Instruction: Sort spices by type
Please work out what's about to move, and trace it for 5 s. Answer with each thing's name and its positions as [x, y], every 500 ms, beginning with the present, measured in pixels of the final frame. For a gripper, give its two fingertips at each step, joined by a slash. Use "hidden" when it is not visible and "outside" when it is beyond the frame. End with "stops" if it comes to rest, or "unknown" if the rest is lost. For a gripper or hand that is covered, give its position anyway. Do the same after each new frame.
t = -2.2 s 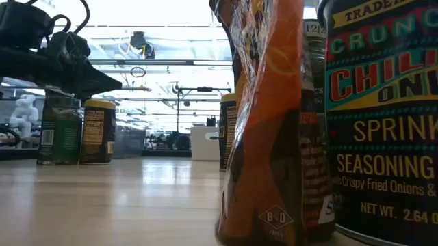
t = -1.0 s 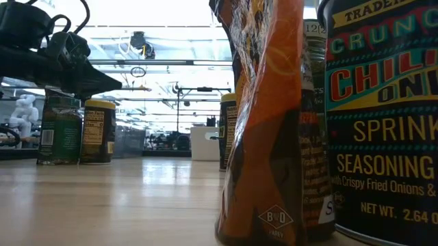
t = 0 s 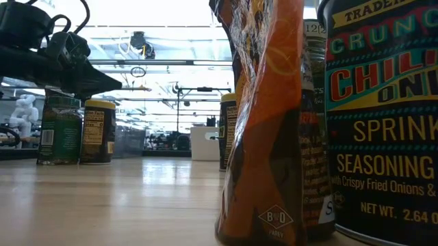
robot's left gripper: [121, 88]/[120, 87] [121, 88]/[121, 87] [121, 88]/[121, 87] [121, 88]/[121, 87] [121, 88]/[121, 87] [121, 88]/[121, 87] [121, 88]/[121, 87] [121, 88]/[121, 87] [121, 88]/[121, 87] [125, 72]/[125, 72] [121, 48]/[121, 47]
robot's right gripper: [333, 101]/[333, 101] [333, 101]/[333, 101] [333, 101]/[333, 101] [333, 101]/[333, 101] [333, 101]/[333, 101] [333, 101]/[333, 101] [333, 101]/[333, 101] [333, 101]/[333, 101] [333, 101]/[333, 101] [333, 101]/[333, 101] [330, 83]/[330, 83]

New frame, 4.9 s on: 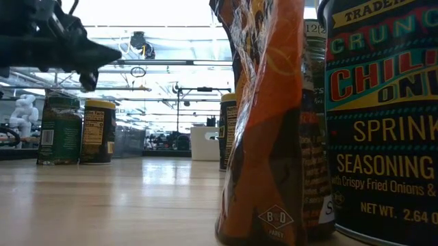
robot's left gripper: [121, 55]/[121, 54] [122, 40]/[121, 39] [132, 48]/[131, 46] [139, 43]/[135, 34] [135, 52]/[131, 44] [136, 61]/[132, 52] [142, 17]/[137, 6] [135, 48]/[126, 37] [125, 71]/[106, 62] [121, 95]/[110, 85] [121, 105]/[111, 98]
robot's right gripper: [331, 91]/[331, 91] [331, 61]/[331, 61] [329, 40]/[329, 41] [303, 43]/[302, 48] [282, 51]/[281, 59] [282, 60]/[280, 65] [276, 48]/[275, 56] [270, 47]/[271, 53] [259, 47]/[261, 52] [264, 52]/[265, 57] [265, 50]/[266, 56]

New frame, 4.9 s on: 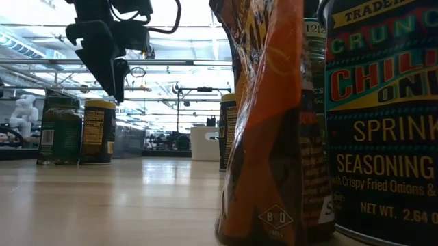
black seasoning can with yellow lid: [98, 132] [98, 132] [98, 132] [98, 132] [98, 132] [98, 132] [109, 117] [123, 98] [137, 80] [132, 77] [125, 83]
robot's left gripper: [121, 104]/[111, 97] [110, 107]/[99, 102] [111, 107]/[100, 102] [111, 107]/[99, 102] [107, 109]/[95, 103] [106, 120]/[93, 116] [102, 120]/[91, 116] [103, 119]/[93, 116] [134, 76]/[130, 69] [133, 62]/[137, 58] [118, 76]/[128, 74]

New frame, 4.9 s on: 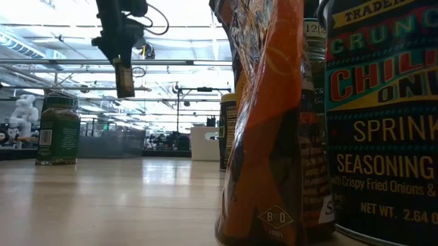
black seasoning can with yellow lid: [124, 78] [130, 103] [133, 126] [132, 127] [133, 134] stops
robot's left gripper: [119, 71]/[128, 69] [126, 96]/[134, 95] [129, 111]/[138, 111] [128, 118]/[137, 119] [132, 124]/[140, 122] [129, 124]/[140, 122] [131, 111]/[140, 109] [141, 73]/[149, 64] [159, 27]/[154, 6] [171, 6]/outside outside
robot's right gripper: [266, 51]/[267, 57] [266, 50]/[267, 57] [265, 49]/[268, 57] [265, 49]/[268, 58] [265, 49]/[268, 58] [265, 49]/[268, 58] [265, 49]/[268, 58] [258, 40]/[261, 50] [251, 26]/[254, 38] [248, 7]/[253, 24] [268, 28]/[267, 40]

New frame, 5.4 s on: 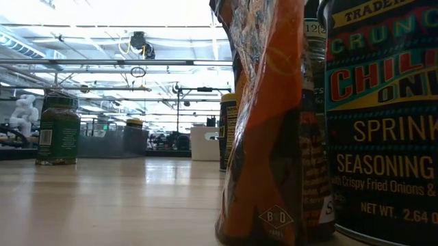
robot's right gripper: [288, 40]/[280, 50] [276, 28]/[270, 39] [259, 2]/[255, 16] [258, 10]/[254, 20] [265, 23]/[259, 29] [264, 27]/[258, 32] [263, 32]/[258, 35] stops

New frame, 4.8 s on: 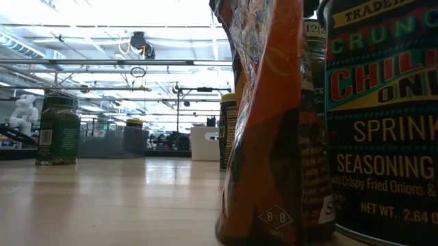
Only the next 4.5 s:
dark glass spice jar: hidden hidden hidden [152, 11] [138, 59] [121, 89] [117, 104] [112, 115] [113, 124] [113, 133]
robot's left gripper: outside outside outside [132, 1]/outside [133, 59]/[138, 54] [115, 82]/[118, 81] [115, 97]/[117, 97] [110, 106]/[112, 109] [110, 118]/[113, 121] [110, 126]/[113, 129]
robot's right gripper: [263, 33]/[258, 36] [263, 34]/[258, 36] [263, 34]/[258, 36] [261, 32]/[257, 37] [256, 30]/[259, 40] [256, 31]/[261, 42] [259, 36]/[264, 46] [262, 40]/[267, 51] stops

